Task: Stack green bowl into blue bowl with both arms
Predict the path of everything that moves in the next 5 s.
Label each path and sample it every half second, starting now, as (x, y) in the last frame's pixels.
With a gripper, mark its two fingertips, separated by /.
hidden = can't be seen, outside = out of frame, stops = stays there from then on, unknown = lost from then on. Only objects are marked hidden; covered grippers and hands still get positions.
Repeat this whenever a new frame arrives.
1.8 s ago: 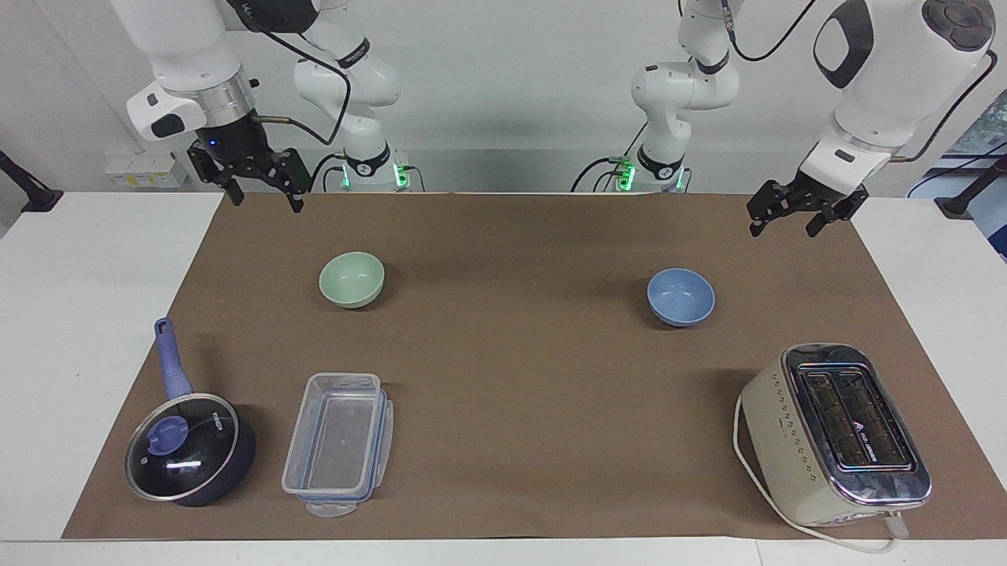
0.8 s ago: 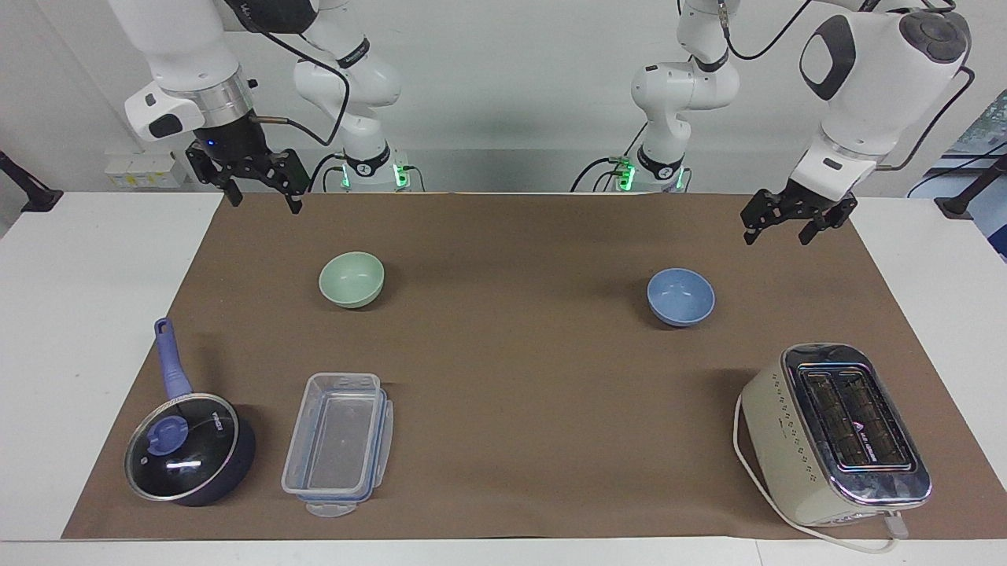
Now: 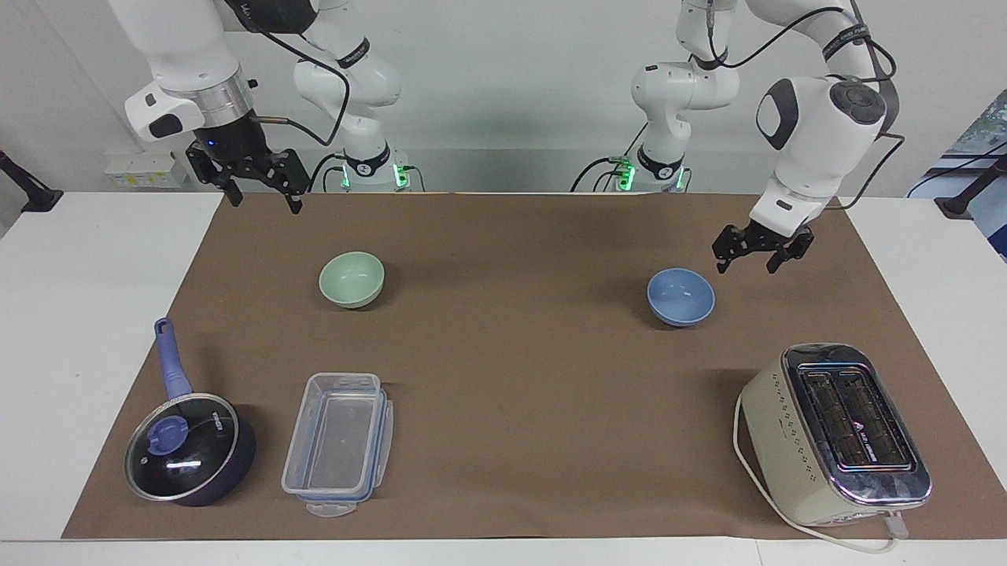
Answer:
blue bowl: (681, 297) (681, 297) (681, 297) (679, 299) (683, 294) (694, 273) (684, 255) (618, 261) (560, 264) (538, 265) (540, 269)
robot's left gripper: (721, 270)/(767, 269) (697, 285)/(740, 286) (686, 299)/(727, 299) (691, 308)/(706, 308) (705, 305)/(708, 305) (725, 276)/(729, 277) (718, 265)/(721, 265) (646, 278)/(649, 279) (577, 277)/(579, 278) (553, 276)/(565, 279) (581, 287)/(621, 290)
robot's right gripper: (241, 203)/(296, 210) (241, 203)/(296, 210) (246, 200)/(302, 207) (245, 200)/(300, 207) (245, 200)/(300, 207) (244, 200)/(299, 207) (242, 200)/(297, 207) (242, 200)/(297, 208) (239, 205)/(293, 213) (251, 219)/(303, 227) (274, 262)/(318, 269)

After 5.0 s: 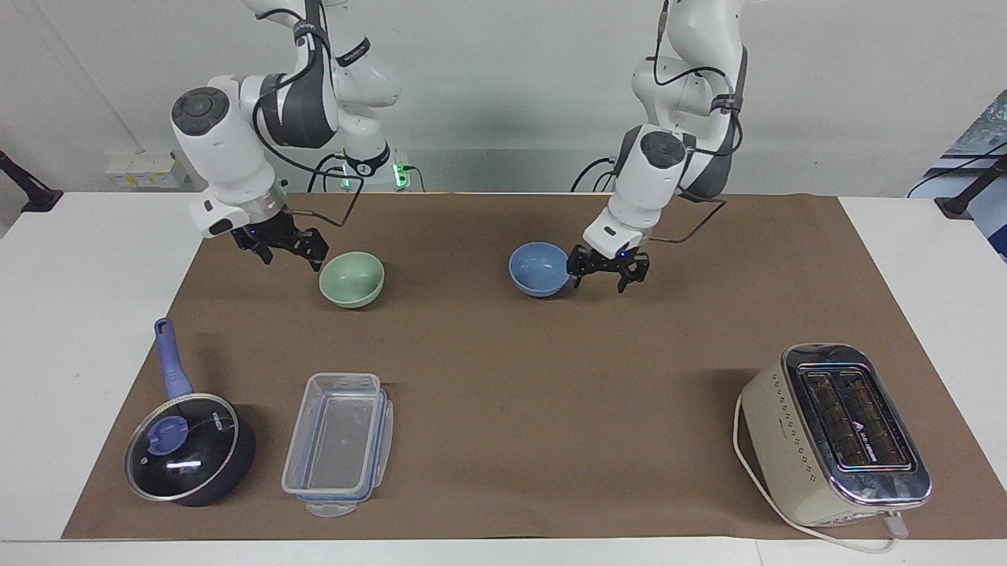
green bowl: (351, 280) (351, 280) (353, 282) (383, 279) (451, 259) (511, 246) (535, 250) (539, 258) stops
robot's left gripper: (578, 286)/(618, 290) (657, 295)/(699, 293) (743, 256)/(792, 259) (762, 235)/(814, 237) stops
robot's right gripper: (272, 261)/(317, 268) (297, 273)/(337, 279) (316, 283)/(334, 286) (340, 278)/(342, 279) (419, 259)/(421, 259) (479, 244)/(481, 244) (504, 250)/(506, 250) (506, 257)/(508, 257) (504, 262)/(515, 262) (487, 252)/(524, 249) (387, 247)/(433, 245)

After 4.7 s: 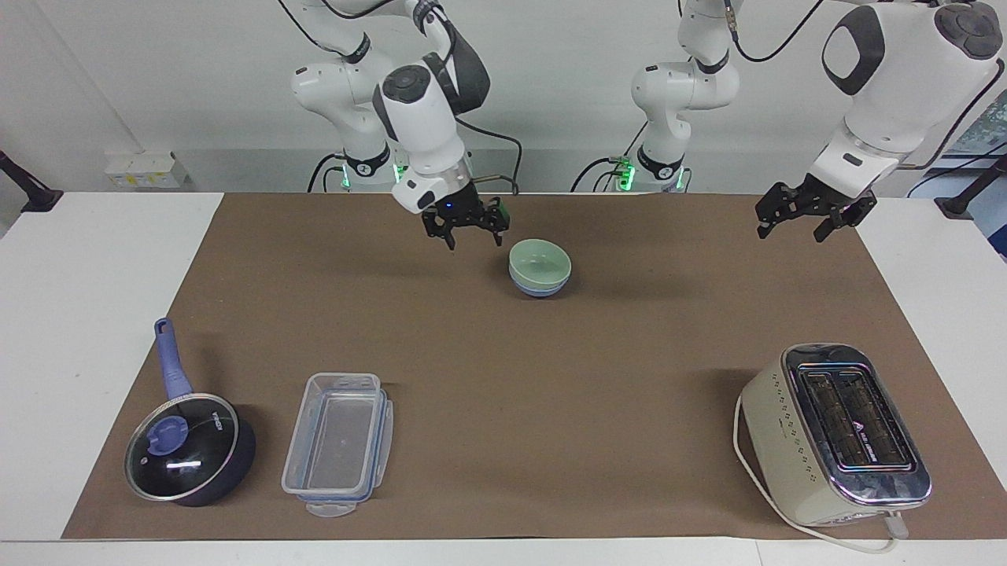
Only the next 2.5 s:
robot's right gripper: (453, 247)/(496, 244) (346, 239)/(396, 239) (274, 192)/(329, 197) (262, 197)/(319, 204) (261, 196)/(318, 204) (253, 196)/(309, 204)

